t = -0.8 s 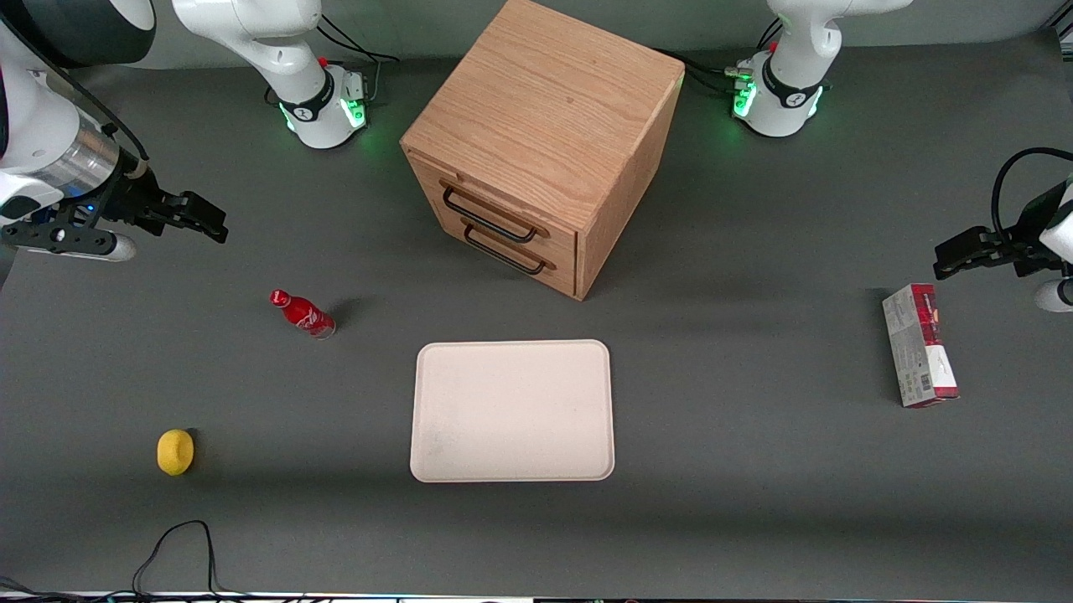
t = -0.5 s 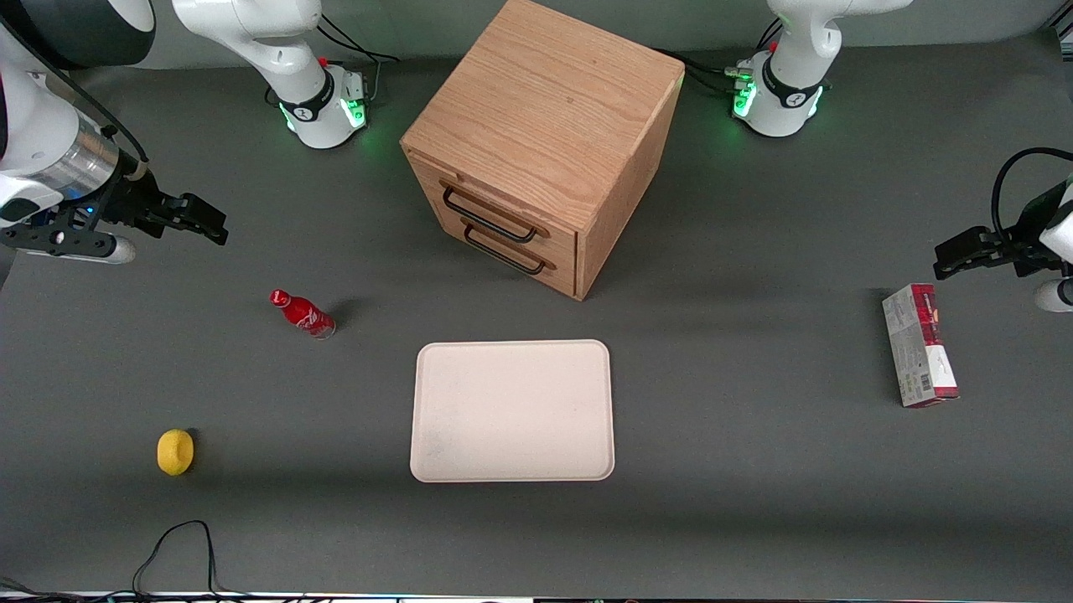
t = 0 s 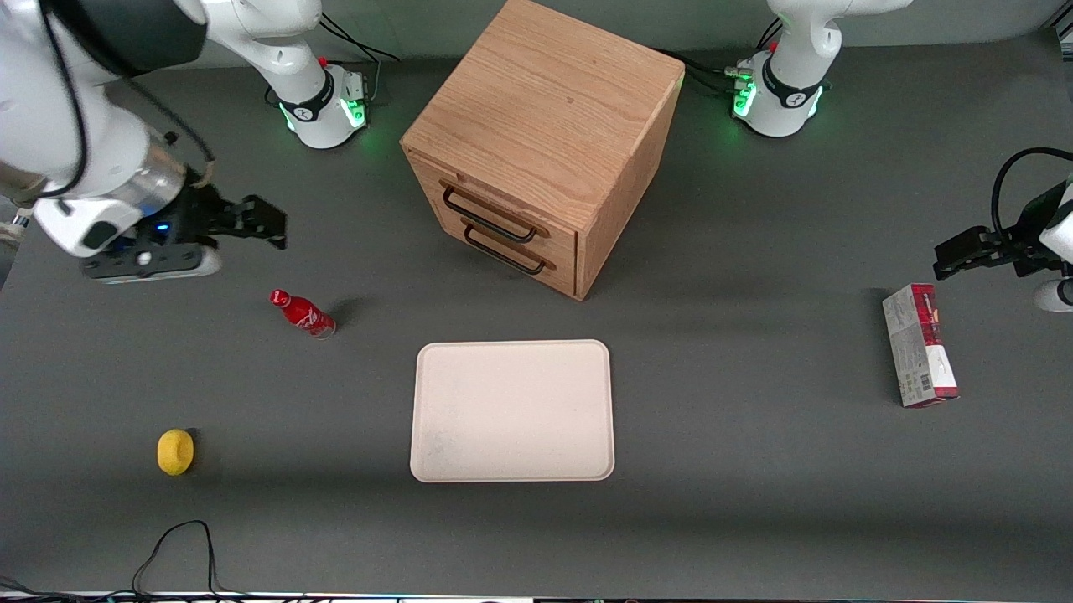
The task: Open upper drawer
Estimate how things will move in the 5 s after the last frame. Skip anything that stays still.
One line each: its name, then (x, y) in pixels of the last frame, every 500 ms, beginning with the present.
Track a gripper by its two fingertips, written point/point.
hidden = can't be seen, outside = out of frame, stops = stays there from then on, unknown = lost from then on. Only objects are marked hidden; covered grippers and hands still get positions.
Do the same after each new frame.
wooden upper drawer with black handle: (521, 171) (521, 171) (521, 171) (521, 171) (521, 171) (521, 171) (511, 187) (499, 206) (476, 243) stops
left gripper: (283, 245)/(283, 218) (361, 204)/(349, 176) (438, 163)/(414, 135) (486, 178)/(455, 150) (505, 203)/(474, 176) (505, 210)/(482, 195) (491, 230)/(473, 219) (474, 253)/(460, 245) (415, 294)/(392, 276) (366, 309)/(342, 293) (251, 329)/(244, 301)

